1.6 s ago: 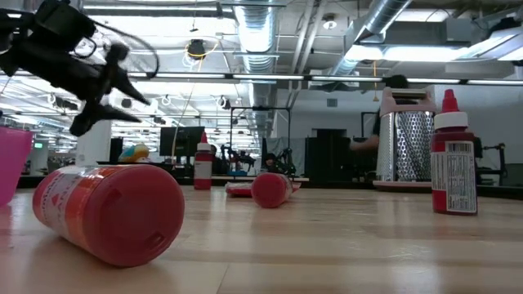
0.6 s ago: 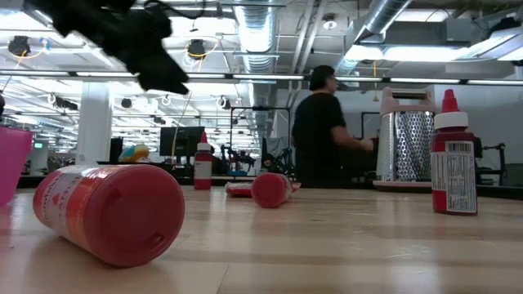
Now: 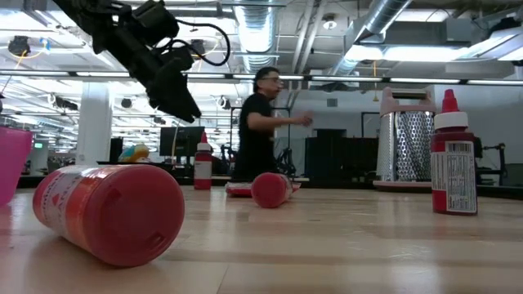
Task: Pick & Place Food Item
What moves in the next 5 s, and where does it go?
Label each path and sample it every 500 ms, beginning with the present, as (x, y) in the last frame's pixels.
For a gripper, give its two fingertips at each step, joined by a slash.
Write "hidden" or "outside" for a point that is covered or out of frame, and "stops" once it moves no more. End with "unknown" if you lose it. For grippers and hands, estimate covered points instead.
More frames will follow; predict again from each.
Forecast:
red snack packet: (261, 189) (261, 189) (261, 189) (261, 189) (261, 189) (260, 181) (255, 160) (251, 139) (248, 127) hidden hidden
robot's left gripper: (193, 121)/(199, 115) (170, 104)/(166, 81) (208, 107)/(196, 110) (231, 158)/(224, 174) (244, 174)/(239, 187) (239, 182)/(234, 192) (235, 186)/(234, 188) (238, 138)/(238, 138) (213, 48)/(213, 48) outside outside

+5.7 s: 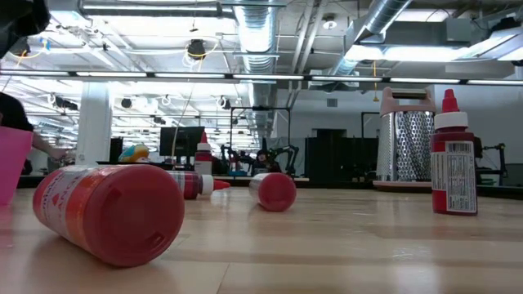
robot's left gripper: outside outside outside outside outside (127, 69)/(102, 31) (204, 69)/(196, 44) (173, 10)/outside (159, 3)/outside outside outside
robot's right gripper: outside outside outside outside outside outside outside (297, 62)/(318, 72) (410, 50)/(420, 62) (432, 92)/(443, 94) (435, 133)/(447, 135)

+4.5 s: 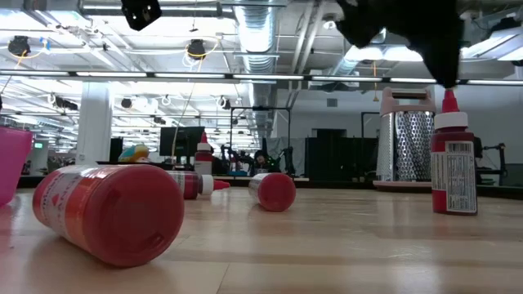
robot's right gripper: (432, 92)/(443, 94) (435, 133)/(447, 135) (430, 139)/(437, 139) (430, 87)/(437, 92) outside outside outside outside outside outside/(436, 3) (269, 67)/(295, 80)

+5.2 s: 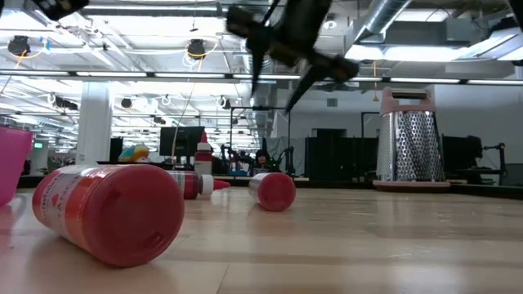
red squeeze bottle: (271, 191) (271, 191) (270, 191) (270, 192) (271, 192) (353, 65) (500, 16) hidden hidden hidden hidden
robot's right gripper: (253, 101)/(282, 114) (241, 171)/(276, 178) (237, 175)/(269, 181) (238, 188)/(271, 193) (249, 190)/(264, 192) (328, 56)/(343, 60) (479, 25)/(504, 31) outside outside outside outside

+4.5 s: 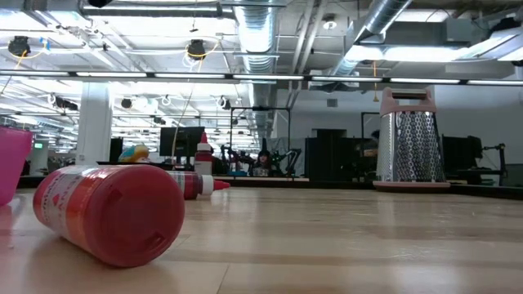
dark red squeeze bottle: (186, 185) (186, 185) (186, 185) (186, 185) (186, 185) (186, 185) (189, 178) (196, 160) (203, 117) (212, 1) hidden
robot's left gripper: outside outside outside outside outside (122, 96)/(109, 79) (160, 153)/(158, 150) (156, 184)/(154, 186) (191, 118)/(190, 108) outside outside
robot's right gripper: outside outside outside outside outside/(241, 24) outside/(270, 2) outside outside outside outside outside

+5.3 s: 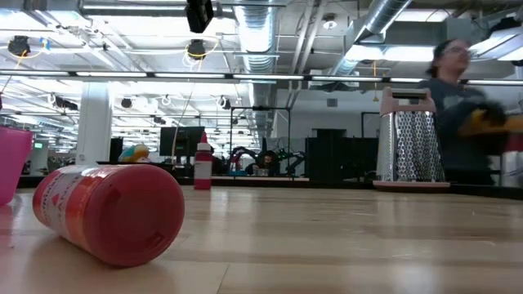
robot's left gripper: outside outside outside (157, 11)/outside (164, 9)/outside (202, 3)/outside outside outside (130, 18)/outside (91, 107)/outside (106, 182)/(4, 183)

